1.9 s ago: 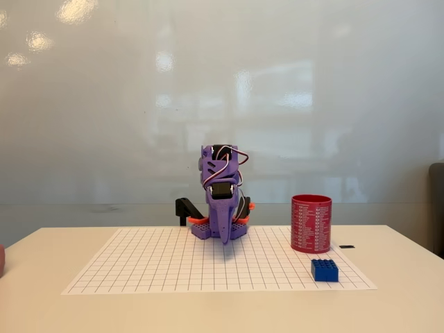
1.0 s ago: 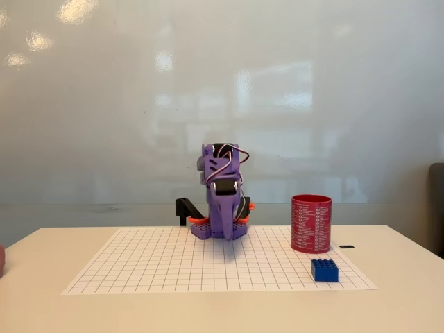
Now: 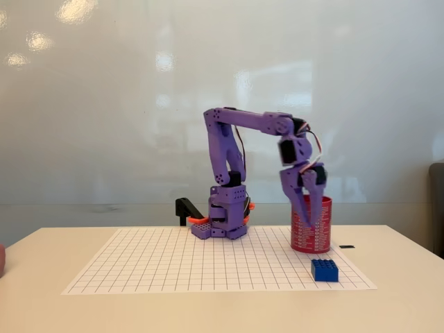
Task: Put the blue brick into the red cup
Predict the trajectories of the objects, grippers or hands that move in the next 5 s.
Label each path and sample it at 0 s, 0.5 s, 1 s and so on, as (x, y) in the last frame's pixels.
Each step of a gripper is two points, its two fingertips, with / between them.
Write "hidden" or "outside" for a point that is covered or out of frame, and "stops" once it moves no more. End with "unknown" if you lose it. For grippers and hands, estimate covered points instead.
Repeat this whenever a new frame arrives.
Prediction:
blue brick: (325, 271) (325, 271) (325, 271) (325, 271) (325, 271) (325, 271) (325, 272) (321, 271) (330, 251) (336, 200) (292, 145)
gripper: (312, 230)/(312, 230) (359, 221)/(359, 221) (336, 231)/(336, 231) (307, 238)/(307, 238) (318, 248)/(318, 248) (330, 252)/(336, 254) (327, 257)/(385, 271) (315, 274)/(351, 286) (315, 276)/(329, 281) (341, 202)/(356, 195) (288, 145)/(298, 136)

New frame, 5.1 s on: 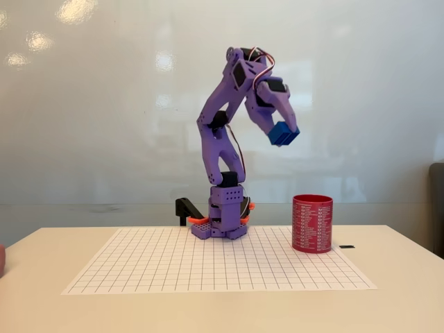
blue brick: (283, 134) (289, 168) (317, 186) hidden hidden hidden hidden hidden hidden hidden hidden
gripper: (282, 148)/(291, 140) (288, 179)/(299, 174) (313, 196)/(328, 193) (315, 199)/(330, 196) (311, 199)/(342, 194) (308, 193)/(359, 185) (310, 196)/(311, 196) (294, 181)/(294, 181) (220, 151)/(220, 151) (219, 167)/(219, 167) (221, 224)/(221, 224)

